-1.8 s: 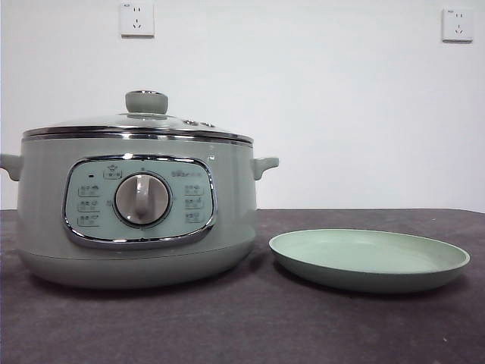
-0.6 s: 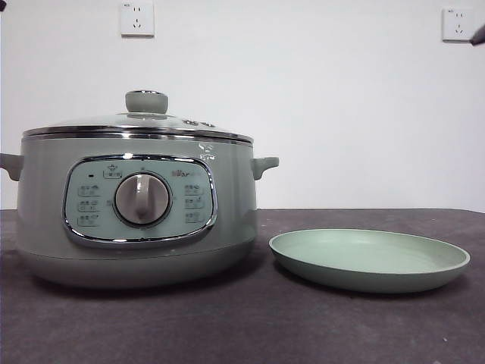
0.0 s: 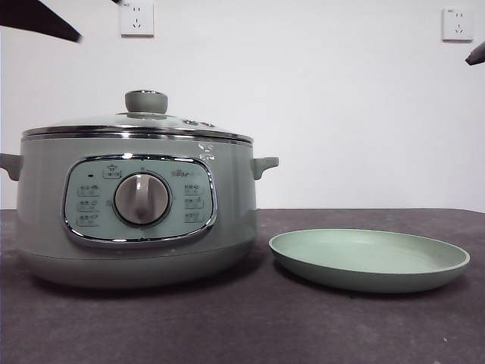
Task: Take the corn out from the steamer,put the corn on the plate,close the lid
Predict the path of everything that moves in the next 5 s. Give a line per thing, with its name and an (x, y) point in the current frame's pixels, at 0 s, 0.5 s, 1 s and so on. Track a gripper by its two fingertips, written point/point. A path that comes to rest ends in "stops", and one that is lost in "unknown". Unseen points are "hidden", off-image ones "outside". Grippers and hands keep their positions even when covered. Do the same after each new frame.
glass steamer lid with knob: (138, 124) (138, 124) (135, 116) hidden hidden hidden hidden hidden hidden hidden (79, 1)
yellow corn cob: hidden hidden hidden hidden hidden hidden hidden hidden (208, 44) (317, 29) (370, 96)
left gripper: (80, 39)/(119, 2) (113, 92)/(158, 81) (125, 100)/(166, 98) outside outside outside outside outside outside outside outside
right gripper: (466, 60)/(469, 64) (468, 63)/(470, 67) (460, 56)/(463, 60) (354, 18)/(365, 58) (216, 42)/(260, 89) (153, 121)/(211, 139) (147, 191)/(187, 193) (153, 144)/(182, 140) (192, 47)/(218, 39) (300, 33)/(326, 21) (351, 108)/(379, 92)

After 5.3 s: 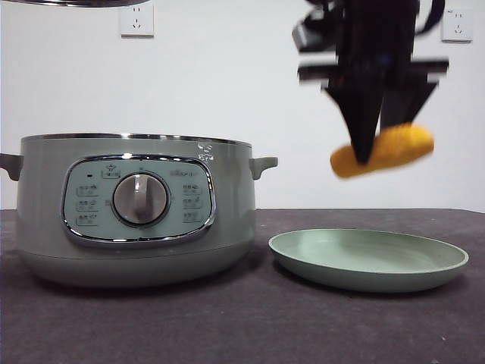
glass steamer lid with knob: (76, 2) (76, 6) (79, 12) (85, 16) (105, 48) (125, 111) (141, 121) (139, 123) stops
yellow corn cob: (382, 151) (369, 218) (371, 239) (382, 248) stops
left gripper: outside outside outside outside (92, 27)/(132, 23) (119, 95)/(157, 94) (134, 109)/(171, 106) (133, 111)/(170, 109) (110, 85)/(137, 82) (76, 37)/(86, 32) (34, 51)/(40, 44)
right gripper: (362, 164)/(388, 148) (350, 228)/(377, 215) (351, 243)/(383, 232) (358, 243)/(399, 238) (372, 152)/(415, 153) (398, 82)/(444, 88) (409, 82)/(455, 86) (409, 82)/(455, 86) (404, 78)/(436, 83) (394, 72)/(403, 76) (404, 83)/(408, 89)

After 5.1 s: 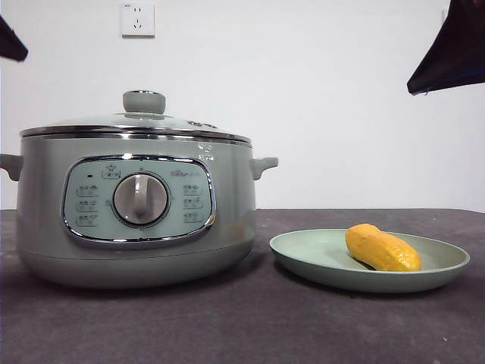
right gripper: (408, 88)/(413, 94) (410, 89)/(415, 96) (410, 89)/(415, 96) (410, 89)/(415, 96) (410, 89)/(415, 96) (410, 89)/(415, 96) (410, 89)/(415, 96) (418, 90)/(423, 97) outside outside outside

